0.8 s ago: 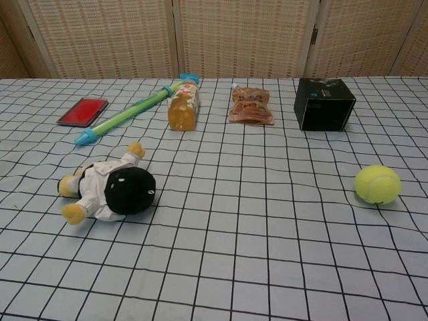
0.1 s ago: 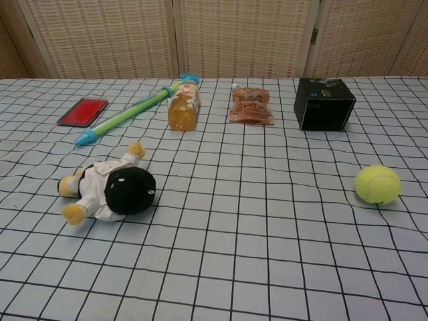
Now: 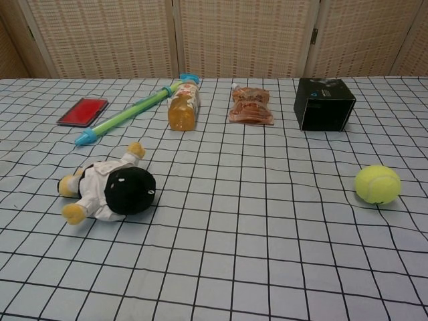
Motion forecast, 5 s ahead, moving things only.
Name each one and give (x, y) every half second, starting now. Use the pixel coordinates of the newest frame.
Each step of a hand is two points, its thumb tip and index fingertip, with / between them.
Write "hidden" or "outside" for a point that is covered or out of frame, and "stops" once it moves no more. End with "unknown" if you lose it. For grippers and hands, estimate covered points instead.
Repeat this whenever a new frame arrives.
yellow tennis ball: (378, 185) (378, 185) (377, 185) (375, 178) (364, 164) (353, 157) (351, 156) (347, 148) (336, 137) (334, 135) (328, 131)
right robot hand: outside outside (411, 209)/(403, 217) (398, 204)/(394, 216) (386, 185)/(383, 199) (377, 177)/(375, 194) (358, 176)/(354, 193) (351, 170)/(348, 187) (347, 154)/(344, 169) (346, 150)/(343, 164) (341, 147)/(331, 152)

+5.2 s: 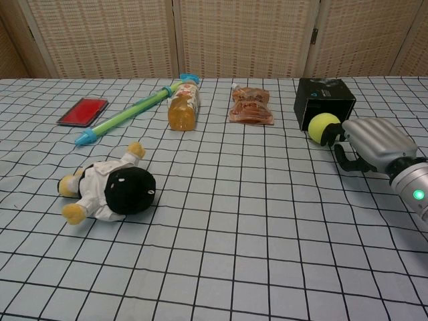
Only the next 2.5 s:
yellow tennis ball: (325, 128) (322, 123) (319, 121) (317, 112) (317, 106) (317, 106)
right robot hand: (338, 146)/(323, 145) (330, 166)/(325, 134) (325, 166)/(322, 134) (323, 159)/(317, 119) (330, 150)/(324, 106) (340, 144)/(340, 107)

